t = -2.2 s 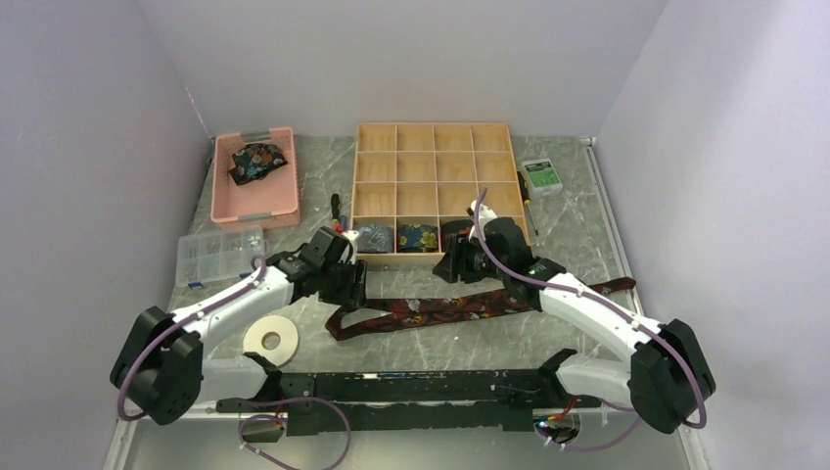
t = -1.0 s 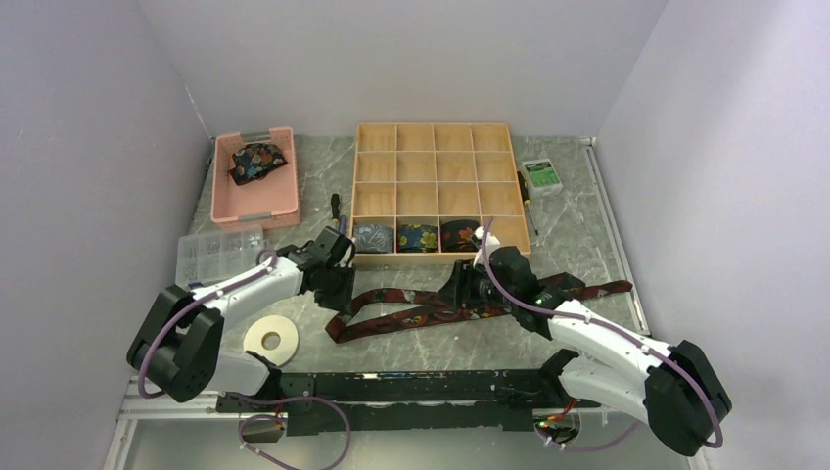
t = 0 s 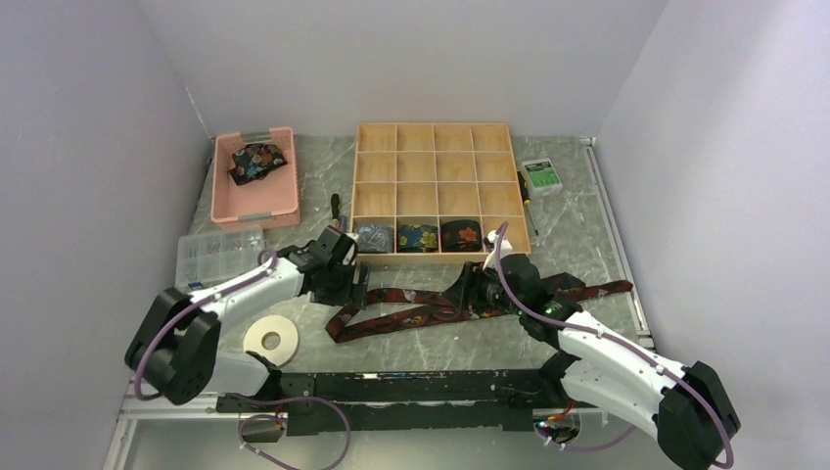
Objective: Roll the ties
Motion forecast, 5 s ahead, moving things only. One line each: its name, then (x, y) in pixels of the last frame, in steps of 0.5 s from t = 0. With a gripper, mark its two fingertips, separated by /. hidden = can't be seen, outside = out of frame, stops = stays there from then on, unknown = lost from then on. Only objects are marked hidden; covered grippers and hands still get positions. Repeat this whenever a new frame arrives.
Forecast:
dark red patterned tie: (459, 308) (462, 307) (473, 304) (479, 306) (477, 306) (477, 306) (477, 306) (476, 307) (475, 308) stops
robot's left gripper: (336, 303)/(364, 307) (357, 308)/(357, 308) (375, 334)/(375, 334) (357, 352)/(361, 352) (338, 321)/(373, 322) (339, 324)/(368, 317) (345, 328)/(376, 322) (340, 330)/(369, 324) (336, 332)/(367, 326) (369, 327)/(393, 327) (375, 340)/(385, 339)
robot's right gripper: (443, 294)/(460, 292) (444, 294)/(460, 292) (447, 300)/(463, 298) (450, 295)/(467, 295) (452, 298)/(469, 296) (442, 298)/(458, 295) (447, 303)/(465, 300) (461, 305)/(462, 305) (460, 318)/(462, 318) (471, 287)/(495, 291) (491, 280)/(509, 288)

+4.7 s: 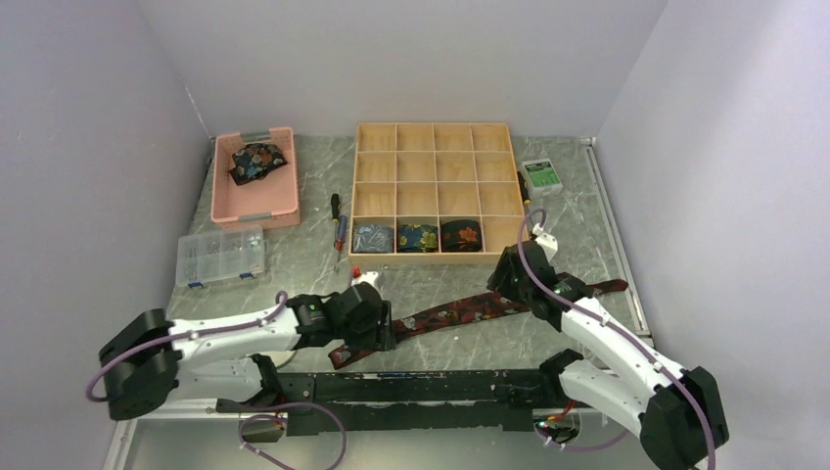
dark red patterned tie: (473, 309) (467, 305) (462, 302) (462, 302) (462, 302) (462, 302) (461, 303) (457, 303) (453, 304) stops
robot's left gripper: (374, 343)/(395, 345) (367, 328)/(373, 328) (332, 289)/(337, 288) (318, 298)/(343, 289) (322, 300)/(350, 292) (352, 289)/(381, 286) (371, 295)/(381, 295) (362, 303)/(365, 303) (342, 316)/(344, 316) (319, 305)/(321, 304) (308, 305)/(313, 303)
robot's right gripper: (490, 280)/(510, 288) (497, 278)/(514, 288) (513, 267)/(531, 279) (480, 286)/(500, 290) (464, 291)/(483, 292) (464, 292)/(483, 292) (464, 291)/(482, 291) (461, 292)/(479, 292) (460, 296)/(473, 295) (466, 299)/(478, 298) (468, 300)/(480, 300)

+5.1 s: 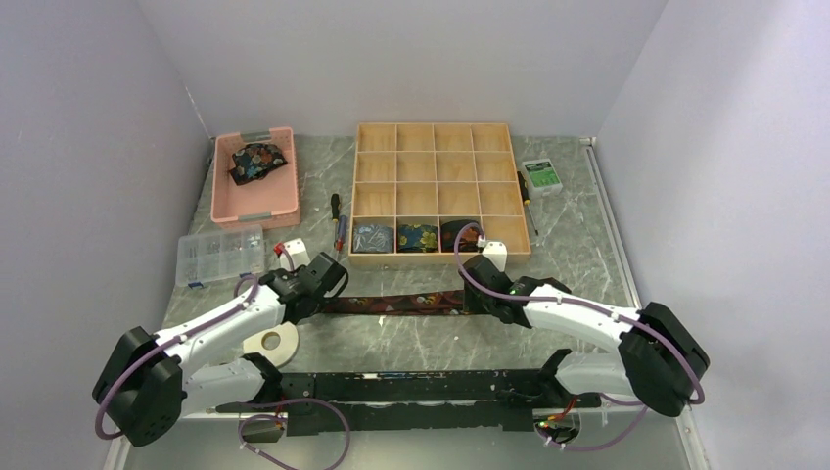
dark red patterned tie: (449, 302) (449, 302) (451, 302) (454, 301) (466, 292) (486, 284) (500, 279) stops
robot's left gripper: (304, 305)/(310, 302) (296, 302)/(304, 298) (290, 301)/(320, 285) (301, 291)/(332, 274) (299, 290)/(329, 273) (299, 290)/(330, 273) (313, 291)/(345, 280) (348, 289)/(363, 286) (371, 291)/(373, 291) (352, 296)/(353, 296) (351, 287)/(352, 286)
robot's right gripper: (468, 300)/(484, 300) (501, 274)/(523, 284) (538, 280)/(558, 299) (548, 288)/(551, 290) (578, 278)/(578, 278) (611, 255)/(612, 255) (549, 199)/(566, 214) (441, 265)/(451, 265) (430, 267)/(439, 267) (418, 274)/(427, 273) (404, 275)/(410, 274)

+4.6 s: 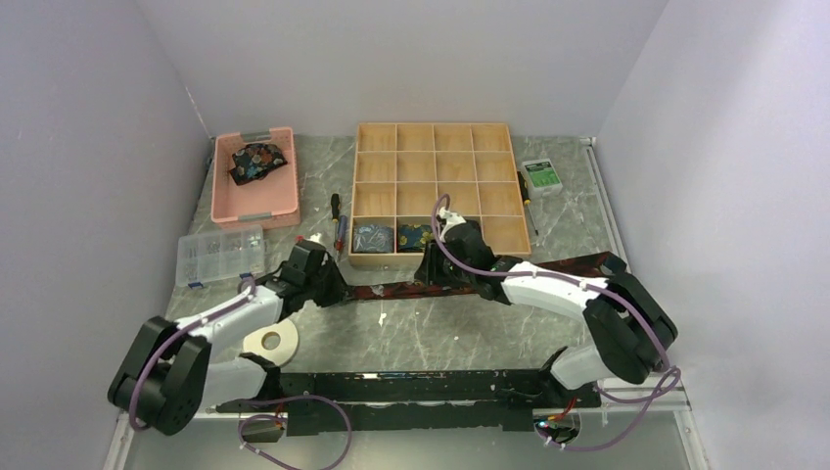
robot's left gripper: (351, 295)/(353, 294) (349, 290)/(349, 290) (336, 293)/(336, 292) (326, 291)/(327, 291) (336, 281)/(337, 280) (330, 293)/(331, 292) (324, 291)/(327, 289) (314, 302)/(332, 290) (323, 297)/(334, 290) (328, 298)/(328, 298) (326, 287)/(326, 287)
robot's right gripper: (415, 276)/(424, 275) (404, 275)/(410, 275) (393, 279)/(399, 278) (362, 282)/(365, 282) (360, 294)/(364, 293) (357, 293)/(361, 292) (363, 293)/(365, 293) (365, 293)/(368, 293) (366, 296)/(368, 296) (365, 296)/(367, 296) (357, 299)/(359, 298)

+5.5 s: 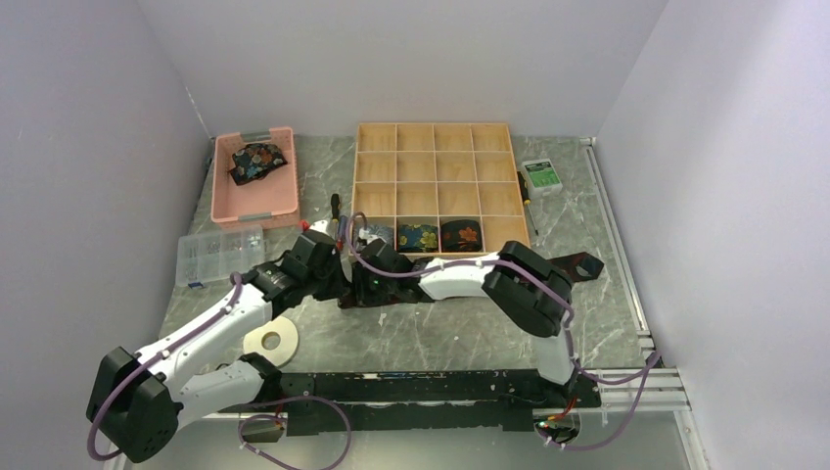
robot's left gripper: (349, 287)/(349, 287) (344, 283)/(344, 283) (338, 281)/(338, 281) (336, 285)/(336, 285) (336, 286)/(336, 286) (349, 287)/(349, 287) (355, 288)/(370, 288) (333, 282)/(363, 278) (305, 293)/(330, 279) (309, 301)/(332, 287) (313, 302)/(334, 289)
robot's right gripper: (348, 304)/(354, 303) (367, 297)/(374, 296) (351, 300)/(352, 300) (337, 304)/(338, 304) (350, 295)/(355, 295) (391, 293)/(396, 293) (397, 291)/(403, 290) (371, 284)/(388, 282) (359, 294)/(370, 294) (352, 294)/(355, 294) (355, 296)/(357, 296)

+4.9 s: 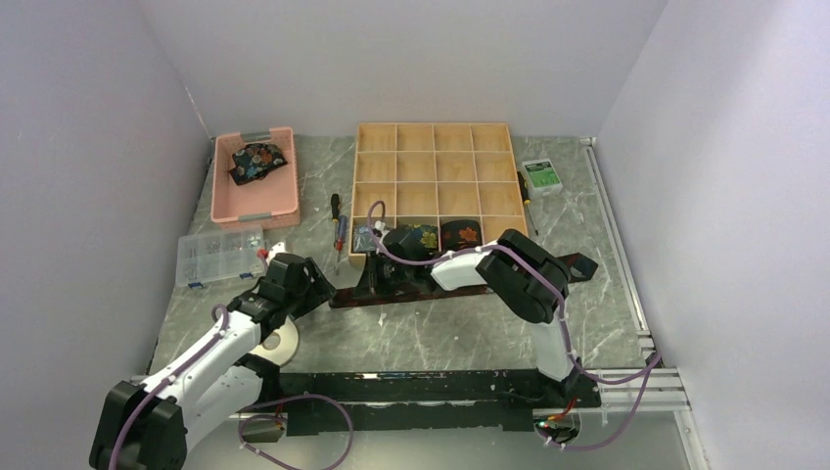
robot's left gripper: (312, 303)/(334, 289) (324, 300)/(342, 289) (328, 299)/(345, 289) (330, 297)/(346, 287) (327, 300)/(343, 290) (326, 300)/(342, 291) (325, 303)/(340, 293) (321, 304)/(337, 293) (317, 302)/(337, 291) (330, 300)/(346, 291) (339, 300)/(346, 296)

